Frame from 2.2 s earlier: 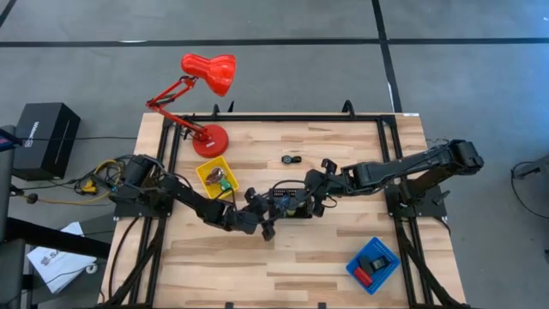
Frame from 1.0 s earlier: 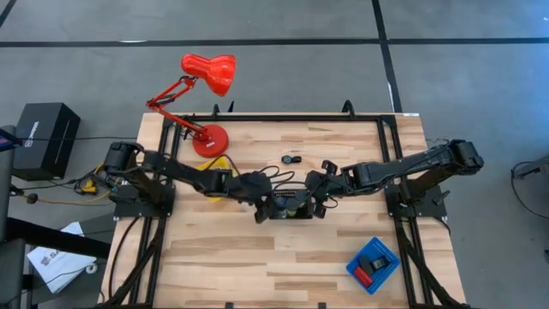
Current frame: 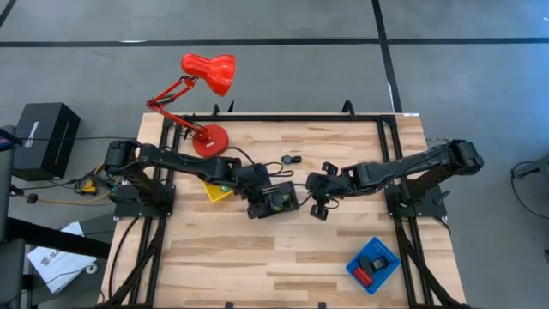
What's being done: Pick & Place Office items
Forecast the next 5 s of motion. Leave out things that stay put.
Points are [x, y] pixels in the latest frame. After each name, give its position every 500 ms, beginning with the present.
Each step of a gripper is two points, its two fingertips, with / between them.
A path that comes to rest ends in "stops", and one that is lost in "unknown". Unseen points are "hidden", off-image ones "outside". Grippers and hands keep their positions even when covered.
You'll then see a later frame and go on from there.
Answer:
robot's left gripper: [262, 196]/[265, 206] [261, 192]/[265, 200] [264, 187]/[268, 197] [265, 178]/[269, 187] [257, 160]/[260, 169] stops
robot's right gripper: [309, 192]/[309, 192] [309, 193]/[309, 193] [309, 193]/[309, 193] [309, 192]/[309, 192] [308, 182]/[309, 180] [306, 167]/[309, 159] [301, 165]/[303, 153] [294, 166]/[295, 154] [295, 163]/[295, 152] [297, 161]/[298, 157] [298, 160]/[298, 157]

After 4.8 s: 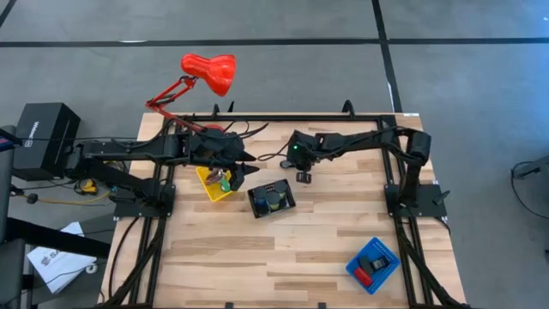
black wristwatch: [289, 164] hidden hidden hidden [279, 164] [275, 166] [274, 165] stops
robot's left gripper: [256, 160]/[259, 168] [256, 160]/[259, 169] [257, 166]/[259, 175] [268, 163]/[269, 174] [276, 164]/[277, 178] [277, 160]/[278, 177] [277, 164]/[278, 172] [277, 164]/[278, 169] stops
robot's right gripper: [295, 164]/[296, 161] [303, 148]/[304, 145] [311, 137]/[312, 133] [306, 141]/[306, 137] [284, 159]/[283, 155] [276, 161]/[276, 157] [277, 162]/[276, 157] [280, 165]/[279, 160] [285, 160]/[286, 155] [278, 161]/[279, 156] [278, 163]/[279, 154]

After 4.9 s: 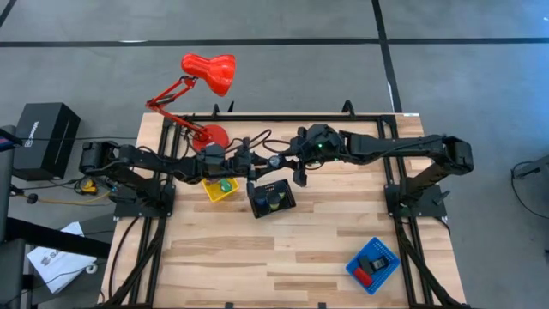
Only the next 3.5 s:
black wristwatch: [275, 161] [274, 160] [256, 168] [238, 175] [224, 181] stops
robot's left gripper: [276, 163]/[277, 167] [274, 160]/[275, 164] [242, 162]/[243, 165] [221, 167]/[224, 170] [220, 166]/[225, 173] [208, 155]/[208, 155] [207, 165]/[207, 166] [212, 167]/[212, 167]
robot's right gripper: [278, 162]/[279, 156] [292, 165]/[294, 151] [326, 168]/[330, 158] [309, 173]/[311, 164] [309, 171]/[311, 164] [322, 156]/[323, 153] [337, 163]/[337, 163] [347, 167]/[347, 167]

